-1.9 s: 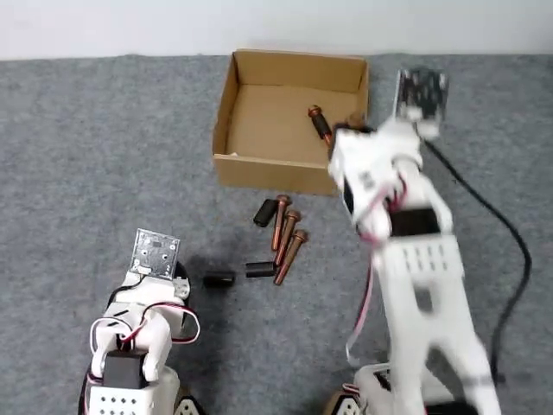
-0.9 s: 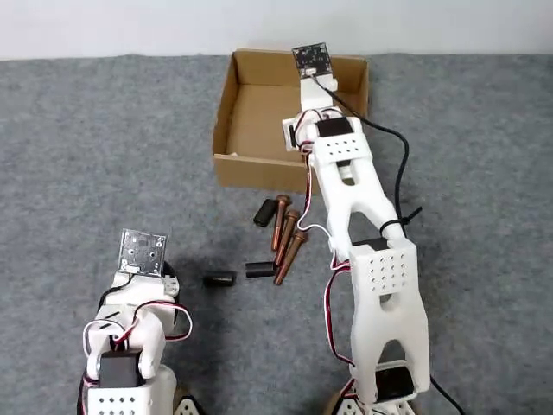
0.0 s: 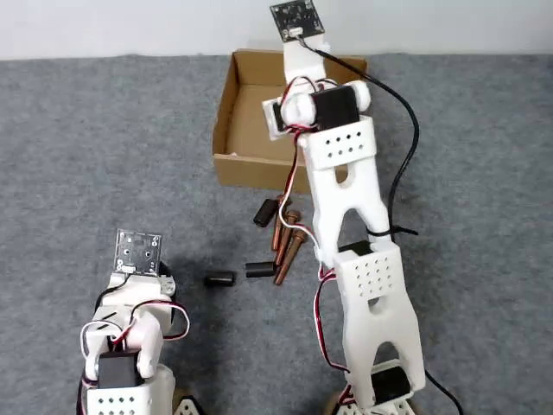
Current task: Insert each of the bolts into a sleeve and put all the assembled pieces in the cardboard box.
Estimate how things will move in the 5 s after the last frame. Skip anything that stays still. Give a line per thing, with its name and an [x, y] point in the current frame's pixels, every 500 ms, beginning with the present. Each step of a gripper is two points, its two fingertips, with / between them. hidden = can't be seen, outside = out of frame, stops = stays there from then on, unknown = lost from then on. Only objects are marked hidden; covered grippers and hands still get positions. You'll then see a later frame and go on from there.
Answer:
copper bolt: [290, 257] [290, 257] [290, 257] [291, 258] [297, 259] [303, 259] [307, 259] [311, 259] stops
left gripper: [152, 261]/[163, 264] [152, 261]/[163, 264] [152, 261]/[163, 264] [152, 261]/[163, 264] [152, 261]/[163, 264] [152, 261]/[163, 264] [152, 261]/[163, 264] [152, 261]/[163, 264] [141, 262]/[152, 264] [136, 263]/[147, 265] [136, 263]/[147, 265]
right gripper: [292, 132]/[314, 129] [279, 159]/[300, 155] [279, 210]/[298, 206] [280, 246]/[297, 240] [285, 249]/[299, 245] [291, 247]/[303, 244] [285, 249]/[297, 243] [271, 252]/[284, 242] [257, 267]/[269, 252] [257, 278]/[267, 260] [257, 280]/[263, 265]

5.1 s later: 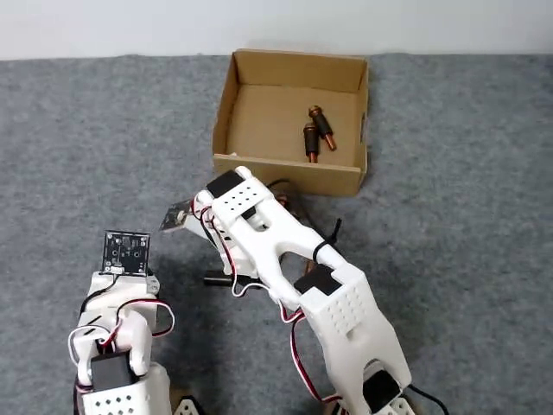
black sleeve: hidden [312, 257] hidden hidden hidden [416, 281] stops
left gripper: [136, 263]/[147, 265] [143, 262]/[154, 265] [154, 262]/[166, 265] [172, 259]/[183, 263] [198, 246]/[210, 251] [249, 224]/[264, 230] [290, 220]/[310, 227] [298, 231]/[320, 239] [306, 242]/[329, 251] [306, 251]/[322, 257] [305, 250]/[317, 254]
right gripper: [257, 280]/[263, 265] [294, 270]/[302, 255] [357, 262]/[370, 256] [403, 271]/[419, 273] [409, 280]/[425, 285] stops

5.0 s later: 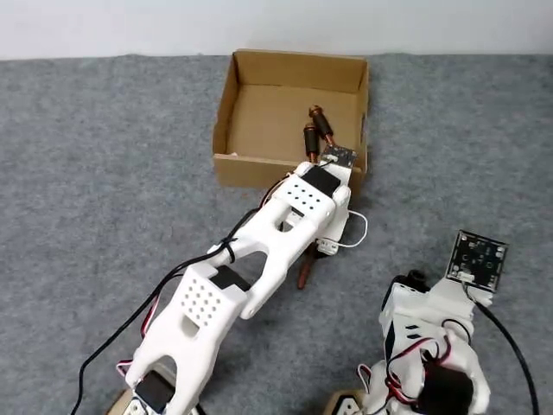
black sleeve: [416, 280] [416, 280] [402, 278] [363, 275] [321, 279] [293, 276] [279, 277] [277, 278] [276, 278] [275, 280] [294, 269]
copper bolt: [308, 259] [310, 238] [290, 237] [256, 219] [236, 234] [234, 236] [251, 244] [258, 249] [265, 267] [272, 278] [294, 263]
left gripper: [305, 250]/[317, 254] [307, 224]/[319, 228] [288, 221]/[301, 225] [250, 216]/[263, 223] [223, 224]/[241, 227] [217, 224]/[235, 225] [233, 232]/[253, 232] [242, 237]/[260, 238] [250, 257]/[270, 260] [254, 260]/[284, 278] [197, 239]/[216, 248]
right gripper: [408, 278]/[425, 285] [408, 278]/[425, 285] [393, 278]/[411, 282] [353, 277]/[371, 276] [312, 283]/[330, 278] [285, 281]/[301, 269] [269, 282]/[287, 268] [268, 282]/[285, 267] [269, 284]/[284, 267] [268, 286]/[284, 268] [284, 271]/[303, 254]

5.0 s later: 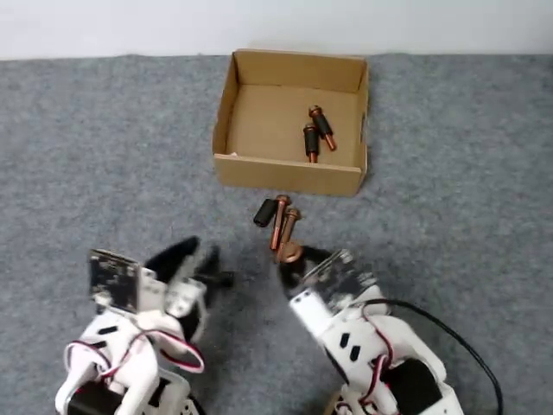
black sleeve: [294, 269] [310, 208] [326, 147] hidden hidden hidden [296, 152] stops
copper bolt: [294, 263] [309, 203] [325, 144] hidden hidden hidden [296, 154] stops
left gripper: [197, 239]/[216, 248] [172, 250]/[187, 256] [147, 260]/[158, 265] [143, 261]/[154, 265] [138, 262]/[150, 265] [125, 265]/[137, 268] [115, 267]/[126, 270] stops
right gripper: [284, 271]/[303, 254] [300, 211]/[319, 201] [315, 151]/[334, 148] [302, 153]/[319, 150] [289, 156]/[304, 151] [282, 154]/[304, 148] [249, 225]/[267, 212] [217, 280]/[230, 262] [213, 289]/[221, 272] [217, 273]/[226, 259] [238, 250]/[249, 238]

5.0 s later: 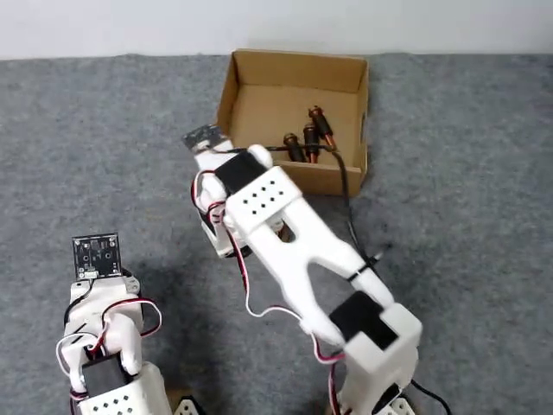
black sleeve: hidden hidden hidden [407, 269] [411, 277] [415, 277] stops
copper bolt: [286, 235] hidden [286, 235] [286, 235] [286, 235] [286, 235] [286, 235] [286, 235] [286, 235] [287, 234] [299, 194]
left gripper: [115, 267]/[126, 270] [118, 267]/[129, 269] [135, 265]/[146, 267] [167, 256]/[178, 259] [199, 224]/[212, 228] [250, 192]/[265, 199] [284, 199]/[304, 206] [283, 218]/[303, 224] [281, 225]/[299, 231] [283, 223]/[296, 228] [294, 179]/[307, 184]
right gripper: [238, 250]/[249, 238] [278, 258]/[292, 249] [363, 260]/[379, 260] [397, 271]/[416, 276] [401, 276]/[420, 284] [404, 276]/[423, 284] stops

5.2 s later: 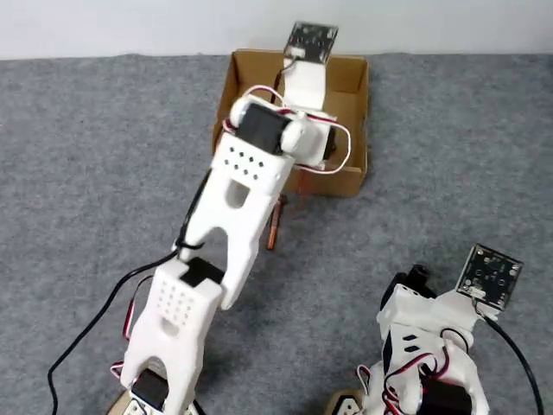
black sleeve: [417, 278] [417, 278] [391, 275] [342, 277] [300, 284] [284, 290] [281, 290] [280, 290] [286, 288] [318, 268] [330, 247]
copper bolt: [303, 177] hidden [264, 175] [241, 218] [242, 248] [259, 260] [262, 261] [270, 275] [284, 284] [317, 264] [330, 243]
left gripper: [298, 162]/[312, 166] [291, 149]/[306, 154] [255, 173]/[273, 178] [230, 210]/[250, 214] [228, 235]/[249, 237] [241, 244]/[262, 245] [245, 247]/[266, 248] [251, 257]/[279, 267] [247, 259]/[278, 276] [198, 237]/[214, 243] [153, 246]/[164, 251]
right gripper: [407, 276]/[426, 284] [407, 276]/[426, 284] [381, 276]/[401, 280] [332, 282]/[352, 279] [291, 292]/[310, 281] [275, 297]/[292, 283] [271, 297]/[289, 282] [271, 297]/[288, 281] [278, 294]/[296, 277] [307, 270]/[327, 258] [320, 248]/[340, 239]

